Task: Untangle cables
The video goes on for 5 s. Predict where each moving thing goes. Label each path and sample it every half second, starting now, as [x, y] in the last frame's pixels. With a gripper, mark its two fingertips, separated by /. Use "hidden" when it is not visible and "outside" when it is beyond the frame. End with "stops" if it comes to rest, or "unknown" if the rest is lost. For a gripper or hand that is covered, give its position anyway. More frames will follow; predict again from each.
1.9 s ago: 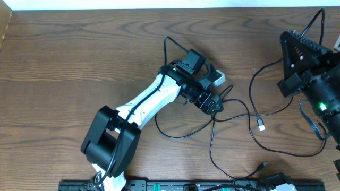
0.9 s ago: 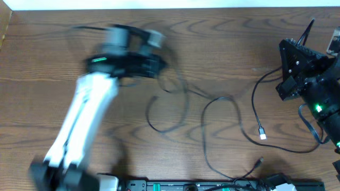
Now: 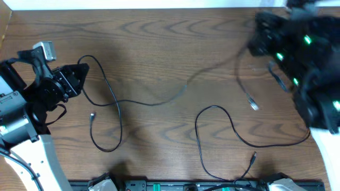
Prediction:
long black cable: [154, 104] [147, 82] [164, 89] [178, 94] [178, 89] [174, 93] [171, 96] [170, 97] [169, 89] [166, 86] [165, 86]
robot's left gripper: [87, 66]/[88, 66] [141, 58]/[142, 59] [186, 62]/[186, 62] [177, 57]/[178, 58] [175, 59]/[175, 60] [174, 62]/[175, 63] [173, 59]/[175, 64] [158, 52]/[172, 57] [124, 75]/[146, 70] [122, 82]/[144, 79] [117, 91]/[140, 89]
robot's right gripper: [252, 14]/[252, 14] [187, 21]/[187, 21] [183, 37]/[183, 37] [191, 51]/[191, 51] [202, 44]/[202, 44] [186, 52]/[193, 46] [182, 66]/[200, 53] [182, 71]/[202, 56] [187, 84]/[207, 70] [185, 91]/[205, 79] [191, 88]/[215, 97]

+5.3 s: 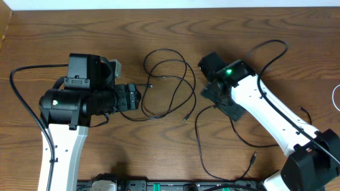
short black cable: [241, 138] [241, 138] [241, 138] [241, 138] [241, 138] [241, 138] [251, 138] [243, 125] [244, 56] [304, 42] [331, 86]
robot's right gripper: [217, 100]/[238, 118] [237, 115]/[248, 134] [227, 118]/[247, 133] [218, 124]/[243, 124] [219, 128]/[237, 121] [223, 119]/[240, 117] [249, 120]/[249, 120] [229, 105]/[229, 105] [275, 39]/[275, 39] outside outside

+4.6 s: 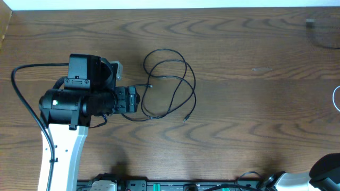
short black cable: [319, 42] [334, 97] [331, 125] [329, 141] [323, 150] stops
robot's left gripper: [115, 99]/[139, 99] [115, 101]/[139, 101] [120, 95]/[142, 96] [99, 87]/[127, 91] [93, 98]/[120, 96] [86, 107]/[115, 104] [85, 115]/[114, 113] [85, 117]/[114, 116] stops
robot's right gripper: outside outside [331, 20]/outside [242, 47]/[266, 46] [192, 83]/[215, 70] [176, 110]/[194, 95] [174, 126]/[187, 106] [164, 137]/[166, 113] [161, 133]/[161, 108] [158, 129]/[159, 107] [157, 120]/[160, 108]

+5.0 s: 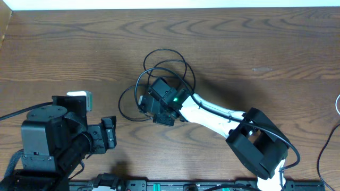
long black cable: [165, 86] [165, 86] [168, 84] [191, 71] [273, 66] [330, 82] [318, 76] [317, 82] stops
robot's left gripper: [85, 119]/[115, 118] [85, 119]/[115, 119] [85, 119]/[115, 119] [85, 119]/[115, 119] [85, 120]/[115, 120] [85, 121]/[115, 121] [85, 122]/[115, 122] [85, 122]/[115, 122] [85, 122]/[115, 122] [85, 125]/[115, 126] [85, 125]/[115, 126]
robot's right gripper: [157, 120]/[160, 108] [157, 120]/[160, 108] [158, 114]/[158, 114] [179, 75]/[179, 75] outside outside outside outside outside outside [316, 47]/[335, 62]

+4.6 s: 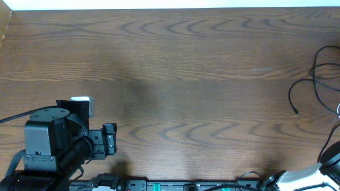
robot's right gripper: outside [317, 61]/[335, 82] [333, 101]/[337, 128] outside [313, 130]/[320, 154] [295, 117]/[313, 138] [271, 103]/[283, 113] [276, 93]/[276, 93] [291, 78]/[291, 78] [287, 63]/[287, 63] [289, 76]/[289, 76]

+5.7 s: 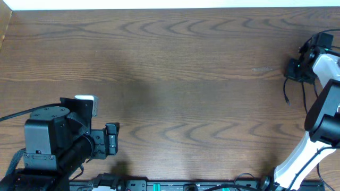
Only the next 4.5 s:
long black cable: [314, 83] [312, 80] [309, 78] [314, 86] [321, 99] [325, 113] stops
robot's right gripper: [291, 76]/[291, 76] [287, 72]/[287, 72] [274, 64]/[274, 64] [289, 73]/[289, 73] [326, 84]/[326, 84] outside [298, 63]/[313, 77] [302, 81]/[327, 99] [299, 112]/[325, 133] [298, 131]/[311, 157]

